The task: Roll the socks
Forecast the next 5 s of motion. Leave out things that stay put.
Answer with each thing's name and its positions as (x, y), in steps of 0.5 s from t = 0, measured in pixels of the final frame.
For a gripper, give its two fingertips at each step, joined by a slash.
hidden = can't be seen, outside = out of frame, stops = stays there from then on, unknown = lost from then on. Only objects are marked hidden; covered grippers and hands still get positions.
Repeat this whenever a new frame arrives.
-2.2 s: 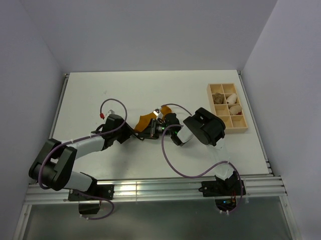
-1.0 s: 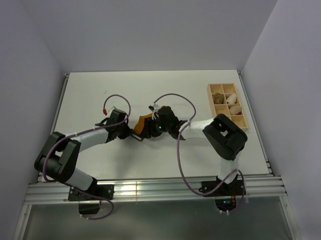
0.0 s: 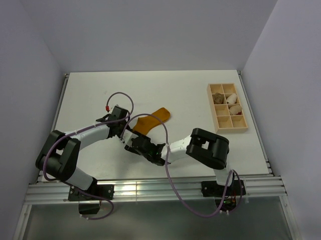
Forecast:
robot's left gripper: (130, 134)/(131, 133) (130, 134)/(132, 133) (123, 136)/(132, 129) (122, 137)/(130, 130) (125, 135)/(131, 129) (127, 135)/(132, 131) (130, 133)/(131, 132) stops
robot's right gripper: (134, 144)/(139, 136) (136, 140)/(136, 140) (134, 139)/(134, 139) (136, 137)/(136, 137) (137, 138)/(137, 138) (137, 138)/(137, 138) (137, 137)/(137, 137) (139, 135)/(146, 131) (134, 143)/(139, 135) (135, 142)/(139, 135) (137, 139)/(137, 139)

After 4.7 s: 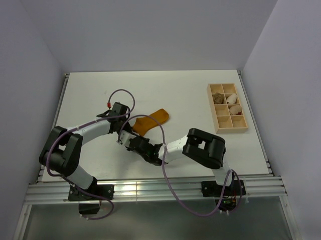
robot's left gripper: (130, 132)/(131, 132) (129, 133)/(132, 131) (120, 137)/(129, 130) (120, 134)/(128, 126) (122, 135)/(129, 128) (126, 135)/(129, 132) (128, 134)/(129, 133) (127, 133)/(128, 132) (128, 134)/(129, 133) (128, 134)/(129, 134) (123, 136)/(131, 131)

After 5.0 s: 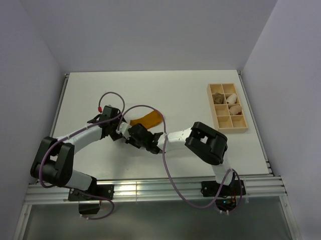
robot's left gripper: (123, 136)/(131, 130) (115, 137)/(124, 128) (120, 135)/(127, 128) (124, 138)/(130, 132) (126, 135)/(129, 132) (128, 133)/(129, 132) (127, 133)/(128, 132) (128, 133)/(129, 132) (128, 133)/(129, 132) (128, 133)/(129, 132) (120, 136)/(129, 129)
robot's right gripper: (132, 139)/(132, 139) (133, 137)/(133, 137) (134, 137)/(134, 137) (134, 138)/(134, 138) (134, 138)/(134, 138) (135, 136)/(138, 135) (135, 139)/(141, 132) (132, 143)/(136, 134) (131, 143)/(134, 135) stops

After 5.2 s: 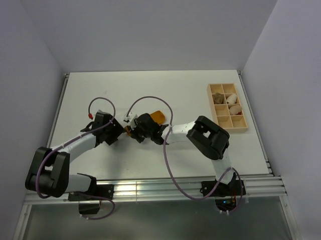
robot's left gripper: (117, 138)/(126, 130) (118, 136)/(125, 127) (126, 136)/(132, 129) (128, 135)/(134, 129) (130, 132)/(135, 126) (133, 129)/(133, 129) (132, 130)/(132, 130) (133, 130)/(133, 130) (133, 130)/(133, 130) (133, 130)/(133, 130) (129, 133)/(137, 127)
robot's right gripper: (133, 136)/(133, 136) (138, 137)/(138, 137) (141, 136)/(141, 136) (141, 136)/(141, 136) (141, 136)/(141, 136) (142, 135)/(142, 135) (143, 130)/(149, 126) (137, 139)/(143, 131) (137, 141)/(142, 133) (139, 136)/(140, 135) (139, 135)/(139, 134)

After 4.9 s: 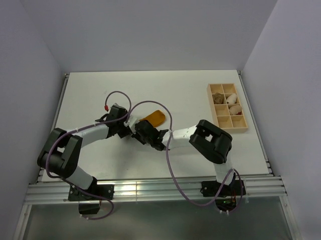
robot's left gripper: (129, 133)/(137, 127) (122, 135)/(130, 127) (125, 133)/(132, 126) (131, 134)/(137, 127) (132, 131)/(137, 126) (135, 129)/(137, 127) (135, 129)/(136, 128) (135, 129)/(137, 128) (135, 129)/(137, 128) (135, 129)/(137, 128) (130, 132)/(139, 125)
robot's right gripper: (139, 135)/(140, 134) (139, 134)/(140, 133) (142, 135)/(143, 135) (141, 135)/(142, 135) (142, 135)/(142, 135) (142, 135)/(142, 135) (147, 131)/(153, 129) (138, 139)/(145, 130) (139, 141)/(144, 132) (142, 136)/(143, 134) (141, 134)/(142, 133)

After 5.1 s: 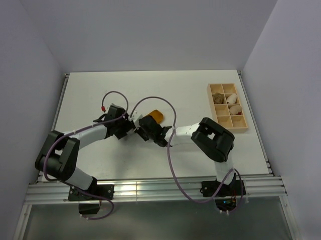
orange sock with striped cuff: (148, 121) (144, 121) (143, 123) (143, 123) (143, 124) (143, 124) (145, 124) (145, 124) (144, 123) (143, 122) (139, 121)
robot's left gripper: (126, 133)/(136, 125) (121, 131)/(129, 122) (124, 132)/(131, 124) (126, 132)/(132, 125) (128, 131)/(132, 128) (130, 130)/(133, 128) (132, 129)/(135, 127) (132, 129)/(135, 127) (132, 129)/(135, 127) (128, 132)/(137, 125) (122, 132)/(131, 123)
robot's right gripper: (140, 133)/(141, 132) (137, 132)/(137, 131) (137, 135)/(138, 134) (138, 135)/(139, 135) (138, 135)/(139, 135) (140, 134)/(144, 133) (137, 135)/(144, 128) (137, 140)/(143, 131) (141, 136)/(141, 136) (140, 133)/(140, 133) (134, 132)/(134, 132)

